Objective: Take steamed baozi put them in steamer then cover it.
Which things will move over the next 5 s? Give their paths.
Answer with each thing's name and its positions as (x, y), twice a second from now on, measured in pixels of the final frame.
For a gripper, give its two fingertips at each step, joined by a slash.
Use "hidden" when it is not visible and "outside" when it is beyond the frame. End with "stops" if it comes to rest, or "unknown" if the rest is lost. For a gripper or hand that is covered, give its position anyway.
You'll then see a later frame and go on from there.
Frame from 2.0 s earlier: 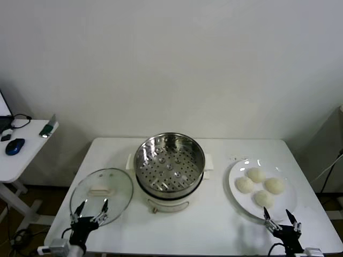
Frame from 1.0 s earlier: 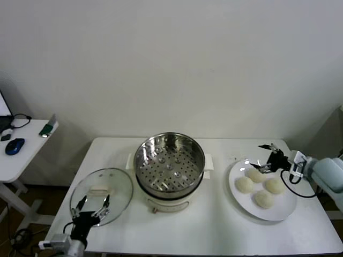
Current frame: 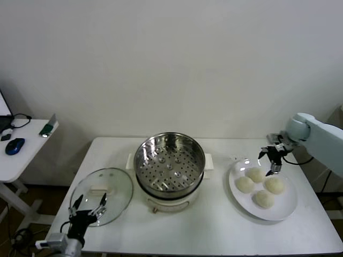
white baozi: (256, 175) (256, 175) (256, 175) (254, 169) (241, 147) (203, 126) (180, 141) (171, 148) stops
robot's left gripper: (82, 192)/(105, 190) (82, 194)/(105, 192) (83, 193)/(105, 191) (83, 192)/(106, 190) (82, 191)/(105, 189) (81, 188)/(104, 186) (79, 188)/(103, 187) (80, 188)/(103, 187) (80, 187)/(104, 186) (82, 186)/(105, 185) (80, 184)/(103, 183)
robot's right gripper: (261, 162)/(267, 179) (260, 167)/(266, 184) (258, 169)/(262, 185) (257, 166)/(261, 180) (233, 132)/(242, 146) (185, 124)/(201, 133) (167, 143)/(184, 146) (166, 148)/(182, 150) (164, 150)/(181, 151) (168, 140)/(187, 144) (216, 135)/(230, 150)

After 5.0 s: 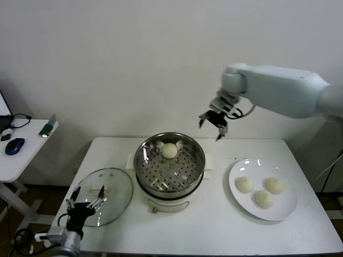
white baozi: (244, 185) (244, 185) (244, 185) (243, 184) (240, 175) (220, 145) (171, 143) (155, 157) (152, 163) stops
robot's right gripper: (216, 135)/(230, 150) (247, 162)/(254, 180) (247, 176)/(251, 194) (247, 178)/(249, 193) (245, 169)/(247, 184) (213, 131)/(216, 147) (169, 140)/(171, 157) (157, 152)/(159, 168) (155, 156)/(157, 173) (168, 146)/(172, 165) (233, 152)/(239, 172)

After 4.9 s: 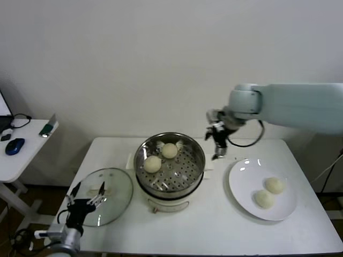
white baozi: (264, 199) (264, 199) (264, 199) (263, 198) (261, 191) (241, 177) (200, 160) (176, 166) (169, 180) stops
robot's right gripper: (220, 146)/(226, 166) (258, 177)/(266, 198) (267, 188)/(273, 209) (265, 191)/(271, 211) (262, 192)/(267, 208) (242, 148)/(250, 164) (187, 139)/(205, 150) (164, 170)/(184, 175) (163, 179)/(182, 183) (164, 166)/(185, 173) (225, 135)/(241, 151)

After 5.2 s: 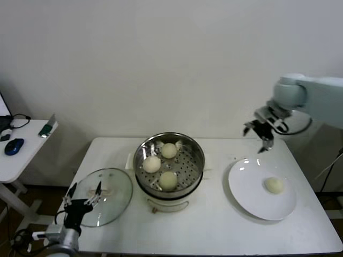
white baozi: (274, 186) (274, 186) (274, 186) (274, 186) (273, 185) (262, 167) (247, 145) (207, 136) (185, 153) (184, 162) (184, 164)
robot's right gripper: (252, 143)/(265, 160) (276, 171)/(285, 190) (278, 176)/(284, 194) (276, 177)/(282, 195) (275, 178)/(281, 195) (275, 178)/(280, 192) (252, 142)/(256, 157) (202, 130)/(206, 145) (187, 148)/(192, 163) (185, 155)/(190, 170) (184, 155)/(191, 173)

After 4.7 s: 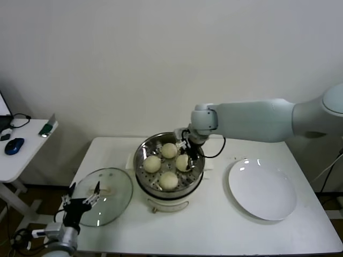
glass lid with cream handle: (102, 197) (102, 197) (102, 197) (102, 197) (102, 197) (102, 197) (102, 197) (102, 197) (102, 197) (101, 196) (89, 183)
robot's left gripper: (75, 180)/(98, 179) (74, 180)/(98, 179) (73, 180)/(97, 179) (70, 181)/(94, 181) (56, 184)/(81, 186) (59, 184)/(78, 192) (84, 186)/(94, 196) (91, 180)/(98, 190) (94, 176)/(98, 184) (97, 180)/(98, 182) (85, 170)/(86, 171)
robot's right gripper: (185, 156)/(190, 171) (183, 147)/(188, 166) (183, 104)/(175, 122) (231, 103)/(215, 114) (257, 153)/(238, 160) (260, 180)/(240, 184) (261, 189)/(241, 193) (262, 193)/(242, 197) stops

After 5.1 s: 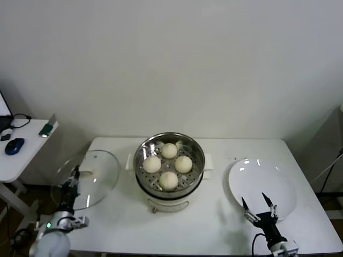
glass lid with cream handle: (86, 180) (84, 155) (120, 148) (148, 153) (166, 157) (170, 161) stops
robot's left gripper: (80, 165)/(81, 166) (74, 137)/(75, 138) (110, 127)/(111, 128) (143, 130)/(143, 131) (161, 136)/(161, 137) (167, 140)/(167, 142) (165, 141)/(165, 143) (166, 141)/(166, 143) (165, 140)/(166, 144) (162, 135)/(169, 150) (139, 136)/(158, 150)
robot's right gripper: (261, 194)/(240, 199) (261, 194)/(240, 199) (261, 190)/(240, 194) (262, 188)/(241, 192) (262, 188)/(241, 193) (262, 188)/(242, 193) (262, 189)/(241, 194) (262, 189)/(242, 194) (262, 189)/(241, 194) (262, 187)/(241, 191) (260, 186)/(239, 189)

